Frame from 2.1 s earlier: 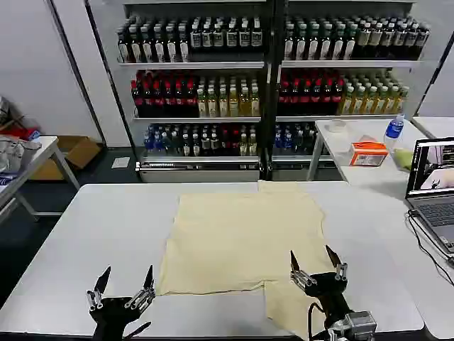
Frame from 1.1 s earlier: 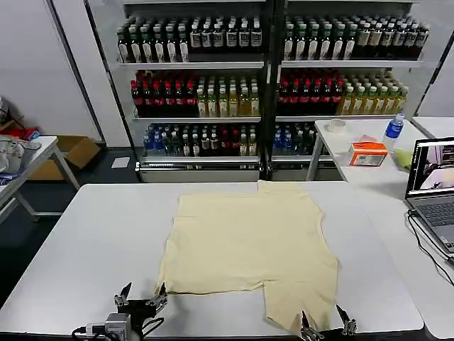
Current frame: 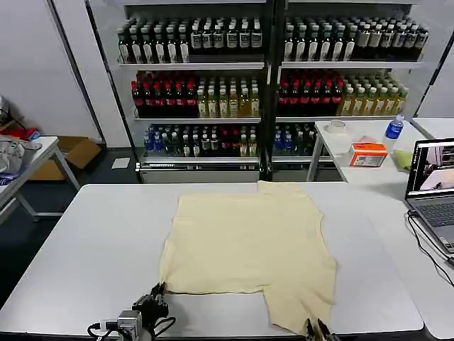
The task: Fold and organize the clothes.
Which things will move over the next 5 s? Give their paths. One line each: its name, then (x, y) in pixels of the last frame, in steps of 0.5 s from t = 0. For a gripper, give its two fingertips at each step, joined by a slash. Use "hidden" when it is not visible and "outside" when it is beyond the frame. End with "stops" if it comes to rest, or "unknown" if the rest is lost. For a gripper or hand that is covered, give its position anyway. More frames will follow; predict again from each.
pale yellow T-shirt: (253, 249) (252, 249) (248, 248) (241, 246) (238, 243) (237, 239) (236, 236) stops
robot's left gripper: (163, 288)/(164, 288) (167, 287)/(168, 287) (154, 286)/(155, 286) (142, 283)/(143, 283) (145, 275)/(146, 275) (146, 264)/(147, 264) (146, 257)/(147, 257) (152, 255)/(153, 255) (141, 254)/(166, 255) (139, 262)/(165, 262) (152, 266)/(158, 266)
robot's right gripper: (310, 328)/(310, 328) (308, 314)/(308, 314) (313, 288)/(313, 288) (318, 269)/(318, 269) (301, 258)/(301, 258) (295, 245)/(295, 245) (295, 237)/(295, 237) (290, 229)/(290, 229) (272, 232)/(294, 224) (284, 238)/(308, 230) (300, 261)/(325, 257)

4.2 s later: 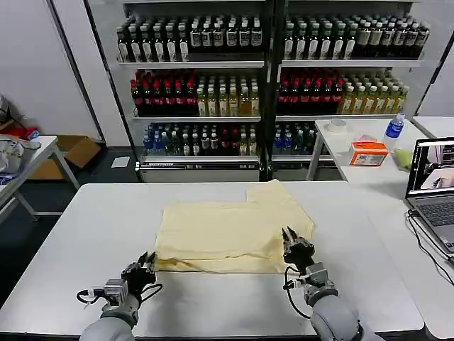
pale yellow T-shirt: (236, 234) (237, 234) (237, 234) (238, 234) (240, 247) (243, 259) (243, 264) (243, 270) stops
robot's left gripper: (140, 256)/(165, 256) (141, 266)/(166, 265) (155, 266)/(156, 266) (154, 267)/(155, 267) (152, 275)/(153, 275) (146, 304)/(147, 304) (116, 302)/(146, 300) (118, 265)/(145, 263) (135, 236)/(159, 236) (145, 231)/(167, 232) (164, 231)/(164, 231)
robot's right gripper: (274, 234)/(297, 225) (294, 246)/(319, 240) (312, 265)/(313, 264) (310, 270)/(310, 270) (318, 280)/(318, 280) (315, 300)/(342, 292) (322, 277)/(351, 270) (300, 233)/(326, 229) (269, 209)/(290, 206) (265, 201)/(285, 198) (278, 204)/(278, 204)

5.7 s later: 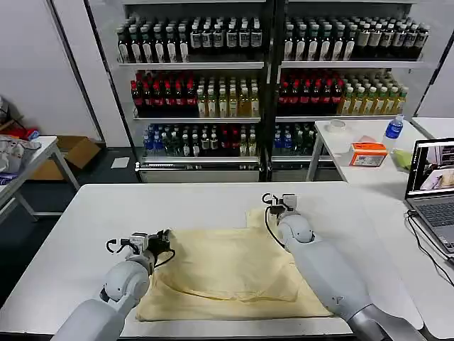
pale yellow T-shirt: (241, 271) (240, 269) (238, 269) (237, 271) (238, 278) (240, 284) (241, 287) stops
robot's left gripper: (167, 233)/(168, 233) (163, 226)/(164, 226) (160, 226)/(160, 226) (155, 233)/(155, 233) (157, 249)/(157, 249) (153, 264)/(153, 264) (154, 277)/(155, 278) (143, 277)/(168, 282) (137, 273)/(163, 276) (133, 279)/(160, 278) (157, 287)/(158, 287)
robot's right gripper: (279, 206)/(279, 206) (277, 195)/(277, 195) (288, 194)/(288, 194) (307, 207)/(307, 207) (312, 224)/(312, 224) (319, 246)/(319, 246) (320, 264)/(320, 264) (303, 278)/(328, 273) (304, 277)/(330, 271) (307, 275)/(334, 268) (309, 274)/(337, 268)

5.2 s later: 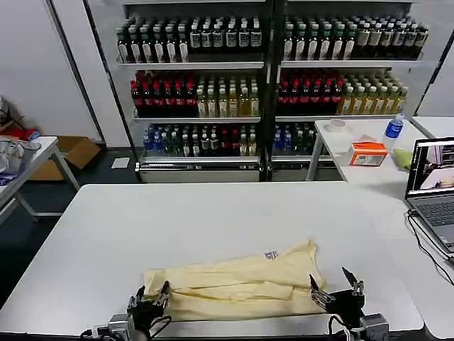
pale yellow T-shirt: (240, 288) (212, 284) (184, 279) (172, 276) (186, 275) (199, 274) (205, 275) stops
robot's left gripper: (160, 289)/(160, 289) (157, 285)/(158, 284) (114, 269)/(114, 269) (89, 251)/(90, 251) (149, 240)/(149, 240) (197, 240)/(197, 239) (211, 253)/(228, 242) (202, 251)/(220, 241) (157, 262)/(177, 252) (161, 272)/(182, 263) (179, 266)/(180, 265)
robot's right gripper: (310, 273)/(338, 267) (312, 271)/(340, 265) (313, 268)/(341, 262) (314, 267)/(342, 262) (317, 269)/(344, 264) (316, 268)/(343, 263) stops

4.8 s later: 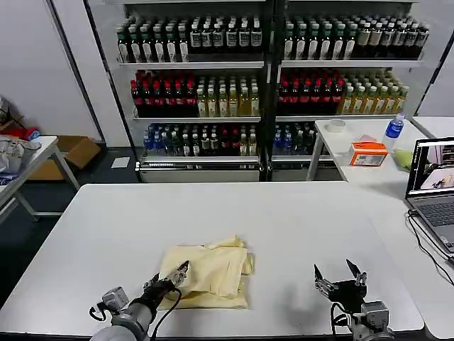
pale yellow T-shirt: (206, 276) (207, 274) (206, 272) (172, 266) (103, 253) (93, 250) (143, 254) (179, 251) (195, 249) stops
robot's left gripper: (168, 272)/(188, 264) (177, 262)/(177, 262) (174, 257)/(174, 257) (157, 252)/(157, 251) (61, 222)/(62, 221) (108, 236)/(109, 236) (186, 246)/(187, 247) (210, 232)/(233, 234) (213, 221)/(235, 222) (122, 224)/(149, 222) (93, 237)/(124, 235)
robot's right gripper: (314, 264)/(342, 259) (316, 265)/(344, 261) (318, 265)/(346, 261) (318, 263)/(347, 259) (312, 260)/(339, 256) (313, 259)/(341, 255) (314, 261)/(342, 257) (315, 258)/(342, 255) (307, 247)/(334, 242) (296, 237)/(324, 231) (293, 234)/(321, 228)

